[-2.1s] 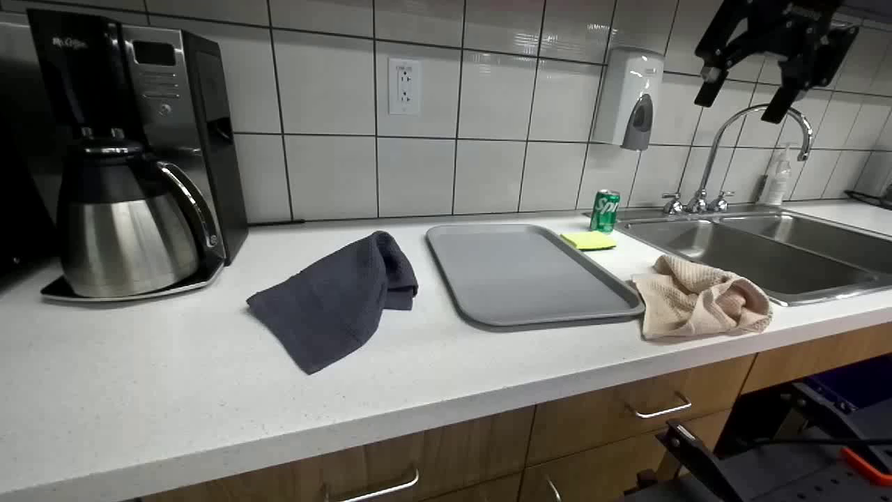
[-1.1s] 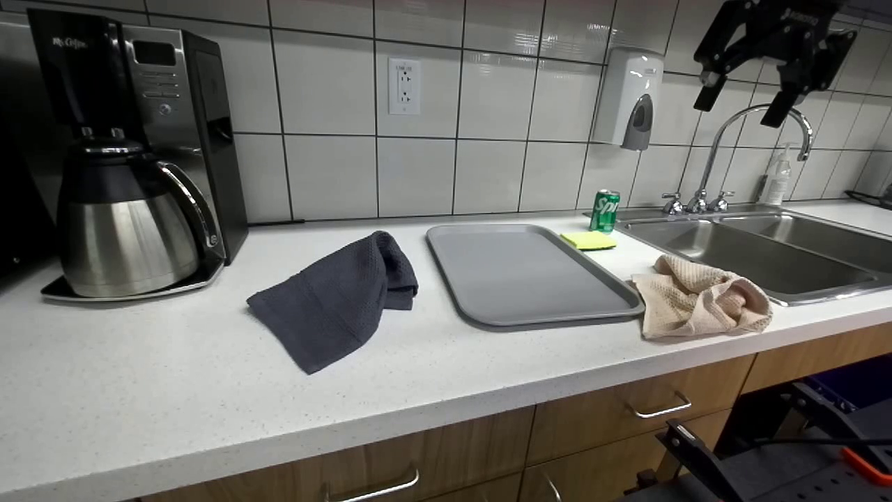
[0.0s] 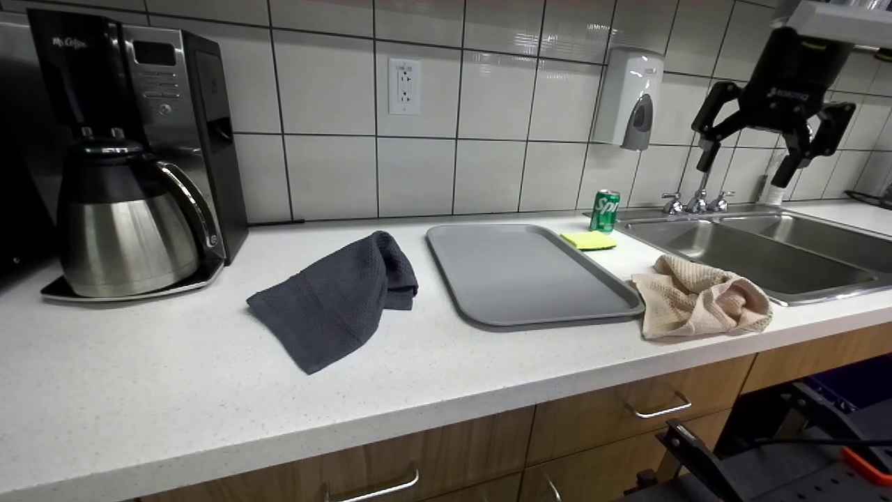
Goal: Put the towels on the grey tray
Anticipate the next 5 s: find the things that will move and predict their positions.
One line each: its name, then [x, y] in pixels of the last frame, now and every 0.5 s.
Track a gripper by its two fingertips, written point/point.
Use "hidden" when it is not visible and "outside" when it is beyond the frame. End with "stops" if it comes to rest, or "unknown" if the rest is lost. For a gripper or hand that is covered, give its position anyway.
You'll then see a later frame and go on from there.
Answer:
beige towel: [701, 300] [701, 300] [701, 300] [701, 300] [701, 300] [701, 300] [700, 300] [697, 300] [693, 299] [691, 290] [693, 260]
gripper: [774, 184]/[706, 172] [784, 215]/[712, 202] [782, 239]/[711, 226] [769, 260]/[702, 248] [764, 282]/[697, 271] [766, 299]/[699, 288] [767, 308]/[700, 297] [747, 308]/[708, 302] [730, 308]/[723, 306] [721, 286]/[714, 285] [715, 233]/[709, 232]

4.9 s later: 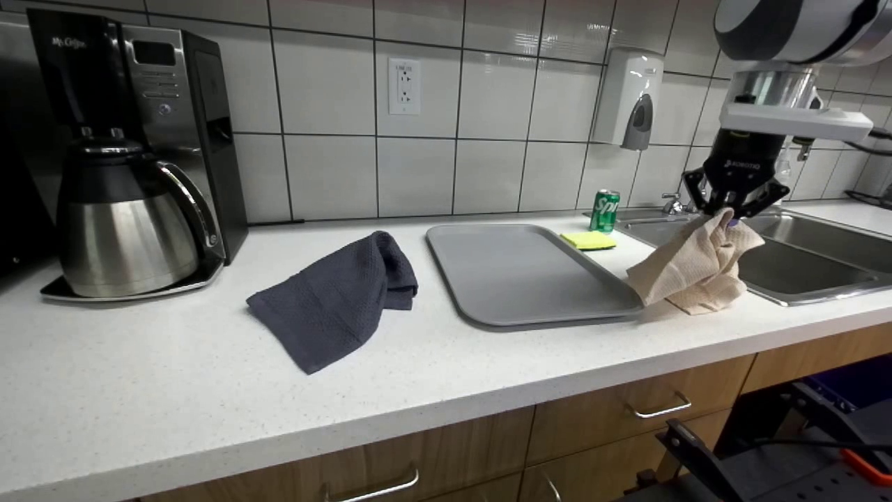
beige towel: [695, 265] [675, 231] [651, 207] [628, 204] [616, 224] [598, 235] [585, 248] [580, 261] [577, 268] stops
gripper: [716, 240]/[709, 239] [704, 194]/[698, 193] [675, 171]/[669, 170] [650, 163]/[644, 162] [640, 188]/[634, 187] [615, 200]/[610, 199] [598, 221]/[593, 220] [594, 241]/[589, 241] [600, 249]/[585, 249] [617, 230]/[574, 228] [622, 207]/[572, 204]

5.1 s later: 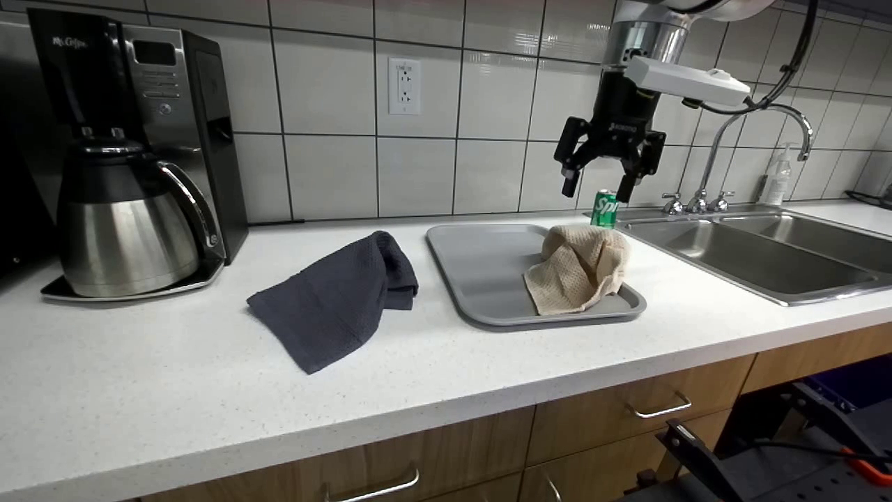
gripper: [619, 201]/[570, 197] [601, 193]/[556, 190] [572, 198]/[529, 197] [527, 197]/[484, 197] [480, 195]/[434, 193] [434, 201]/[387, 199] [416, 221]/[370, 221] [402, 243]/[359, 246] [393, 257]/[352, 261] [389, 269]/[348, 275] [376, 268]/[345, 272]

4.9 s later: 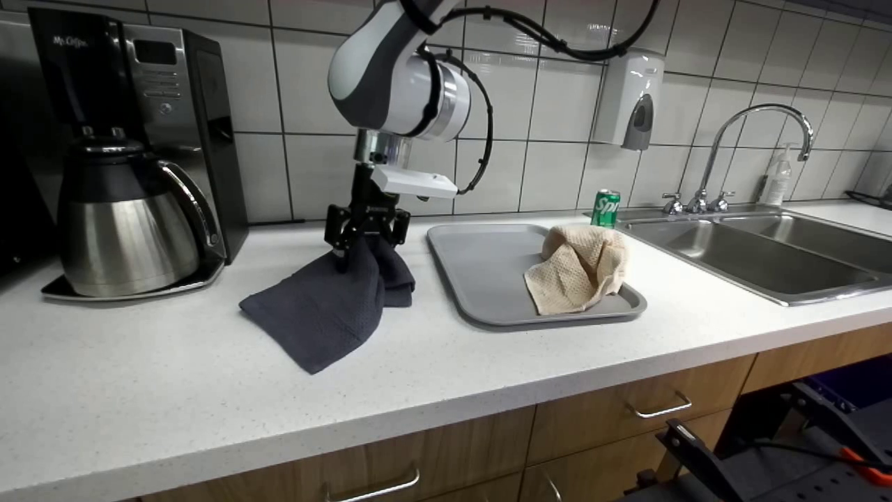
dark grey towel: [330, 300] [330, 301] [334, 296] [346, 287] [366, 264] [371, 249] [394, 232] [418, 226] [453, 227] [491, 230] [529, 232]
gripper: [380, 266]/[344, 271] [366, 273]/[353, 274] [362, 268]/[357, 268] [367, 248]/[363, 248] [376, 215]/[371, 215] [377, 204]/[372, 204] [400, 187]/[395, 187] [423, 179]/[417, 179] [460, 178]/[455, 178] [514, 178]/[509, 178] [541, 187]/[535, 187]

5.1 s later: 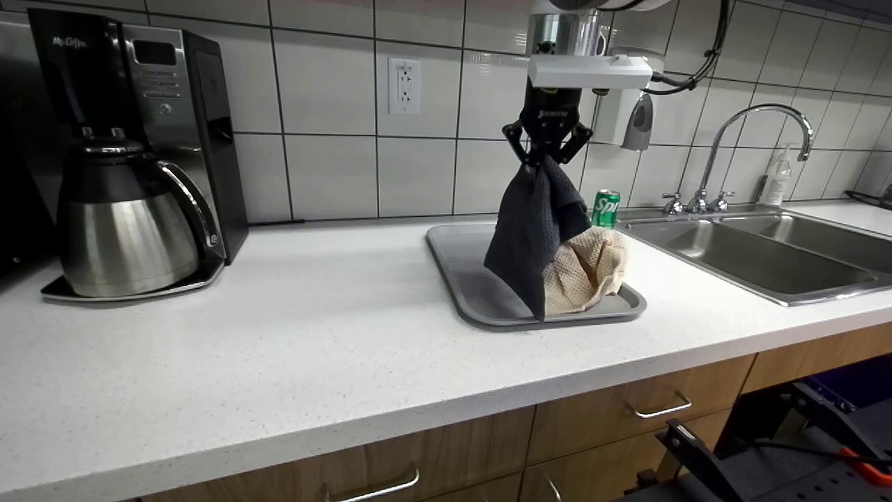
dark grey towel: [534, 233] [521, 240] [509, 250] [499, 265] [502, 270] stops
gripper: [541, 188]/[535, 189] [528, 197]/[523, 197] [518, 215]/[513, 215] [510, 240]/[505, 240] [518, 245]/[506, 246] [521, 228]/[480, 229] [528, 206]/[477, 208] [540, 198]/[485, 199] [566, 188]/[506, 188] [614, 179]/[551, 175] [671, 166]/[608, 163]

